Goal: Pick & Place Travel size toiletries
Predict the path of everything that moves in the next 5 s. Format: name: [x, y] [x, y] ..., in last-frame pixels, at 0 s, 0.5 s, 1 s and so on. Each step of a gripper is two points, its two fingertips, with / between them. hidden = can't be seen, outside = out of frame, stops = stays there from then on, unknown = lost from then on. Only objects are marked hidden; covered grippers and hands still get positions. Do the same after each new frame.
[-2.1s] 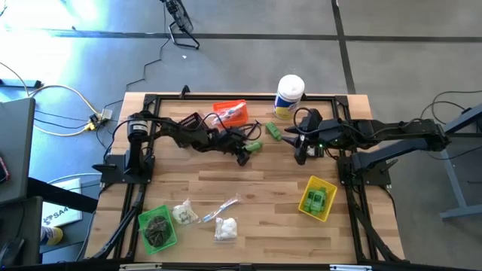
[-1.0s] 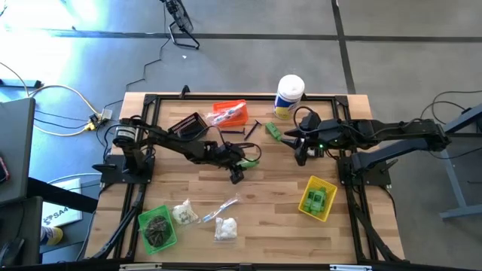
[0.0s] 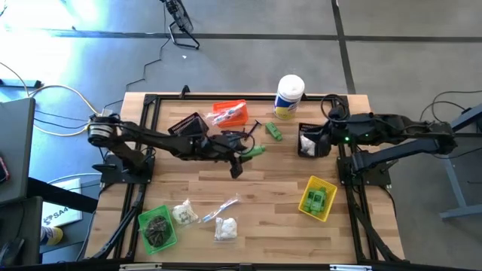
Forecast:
small green bottle: [254, 152] [252, 140] [251, 140] [251, 143] [251, 143] [251, 142] [251, 142] [253, 140] [274, 135] [310, 151] [316, 159]
robot's left gripper: [249, 149]/[252, 157] [247, 138]/[249, 146] [247, 137]/[250, 146] [247, 140]/[250, 149] [247, 140]/[250, 149] [247, 140]/[250, 149] [247, 140]/[250, 149] [246, 138]/[250, 152] [239, 136]/[243, 149] stops
robot's right gripper: [303, 135]/[306, 131] [283, 141]/[286, 139] [264, 145]/[272, 143] [250, 143]/[255, 142] [249, 143]/[252, 143] [249, 143]/[252, 143] [250, 144]/[252, 143] [251, 142]/[253, 142] [274, 134]/[276, 134] [309, 151]/[312, 150] [318, 162]/[321, 161]

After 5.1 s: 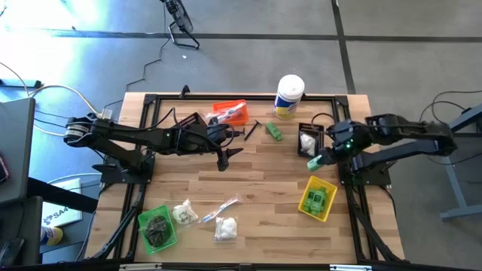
small green bottle: [318, 161] [317, 173] [316, 184] hidden hidden hidden hidden hidden hidden [310, 198] [310, 198]
robot's right gripper: [318, 163]/[321, 162] [318, 176]/[321, 174] [319, 189]/[322, 187] [316, 196]/[319, 192] [313, 198]/[317, 195] [311, 205]/[314, 201] [310, 204]/[316, 197] [318, 195]/[325, 189] [311, 199]/[313, 196] [289, 178]/[290, 176] [274, 148]/[275, 146]

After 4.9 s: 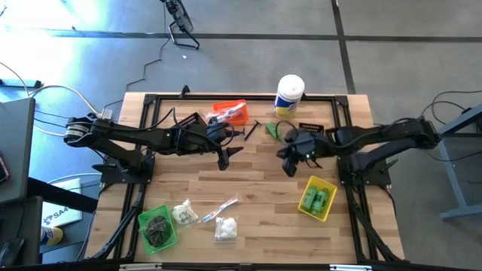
robot's left gripper: [240, 135]/[244, 147] [239, 136]/[244, 147] [229, 137]/[231, 142] [222, 141]/[222, 141] [221, 144]/[221, 144] [222, 153]/[222, 153] stops
robot's right gripper: [277, 156]/[278, 154] [261, 136]/[262, 135] [258, 137]/[259, 135] [256, 136]/[257, 134] [257, 133]/[258, 131] [261, 128]/[263, 127] [261, 131]/[261, 131] [261, 139]/[261, 139] [263, 136]/[264, 135] [263, 142]/[271, 136] [267, 134]/[277, 127]

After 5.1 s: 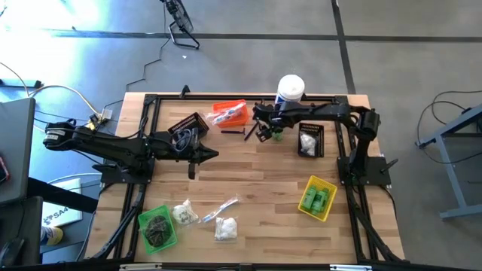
robot's right gripper: [268, 133]/[278, 126] [270, 132]/[280, 126] [268, 137]/[277, 130] [265, 135]/[274, 129] [264, 138]/[273, 132] [266, 139]/[274, 133] [267, 139]/[274, 133] [267, 139]/[273, 134] [266, 139]/[272, 134] [267, 139]/[272, 134] [269, 133]/[274, 128]

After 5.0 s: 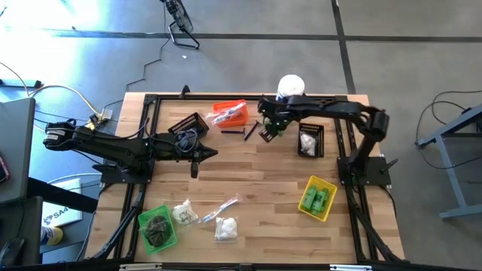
small green bottle: [274, 128] [284, 131] [303, 157] [310, 178] [314, 192] [316, 198] stops
robot's right gripper: [270, 132]/[275, 128] [280, 135]/[286, 132] [301, 158]/[307, 155] [307, 180]/[315, 178] [315, 197]/[323, 195] [319, 199]/[327, 199] [318, 202]/[333, 199] [312, 180]/[320, 177] [304, 152]/[309, 149] [294, 144]/[297, 142] [279, 137]/[280, 135]

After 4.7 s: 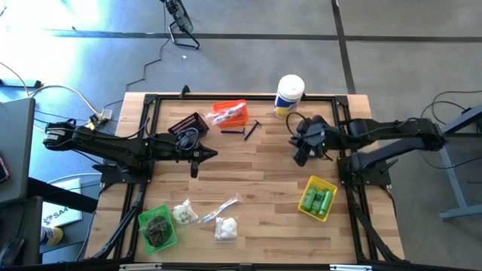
robot's left gripper: [218, 153]/[218, 153] [218, 153]/[218, 153] [218, 154]/[218, 154] [215, 165]/[215, 165] [217, 184]/[217, 184] [216, 195]/[216, 195] [214, 197]/[214, 200] [211, 199]/[213, 209] [214, 212]/[216, 222] [213, 212]/[216, 220] [211, 212]/[213, 217]
robot's right gripper: [290, 142]/[292, 139] [276, 133]/[277, 131] [269, 132]/[270, 131] [269, 137]/[269, 136] stops

